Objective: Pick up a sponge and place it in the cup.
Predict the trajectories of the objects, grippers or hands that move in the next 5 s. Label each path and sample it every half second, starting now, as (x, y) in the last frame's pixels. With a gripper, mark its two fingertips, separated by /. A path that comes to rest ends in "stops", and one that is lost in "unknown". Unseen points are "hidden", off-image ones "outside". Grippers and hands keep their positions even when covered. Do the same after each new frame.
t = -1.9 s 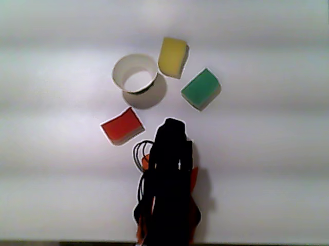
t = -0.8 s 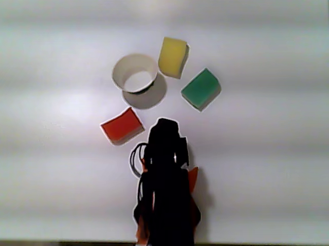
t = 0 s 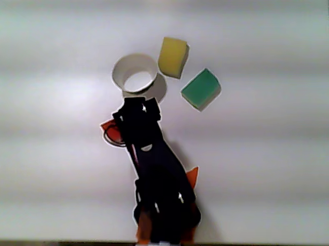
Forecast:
red sponge: (122, 126) (122, 126) (122, 126) (123, 126) (123, 126) (124, 127) hidden (125, 104) (134, 83) (138, 67) (136, 66)
black robot gripper: (135, 114)/(137, 124) (121, 106)/(129, 129) (119, 108)/(129, 134) (119, 112)/(128, 135) (120, 117)/(127, 133) (122, 122)/(126, 132) (122, 117)/(125, 125) (123, 100)/(126, 108) (133, 78)/(135, 86) (138, 62)/(139, 69) (136, 52)/(137, 66)

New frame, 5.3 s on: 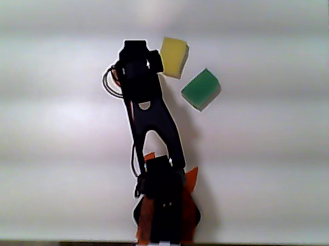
black robot gripper: (135, 48)/(138, 68) (140, 63)/(142, 79) (150, 81)/(152, 90) (161, 96)/(163, 97) (169, 94)/(171, 96) (170, 117)/(170, 120) (169, 119)/(169, 122) stops

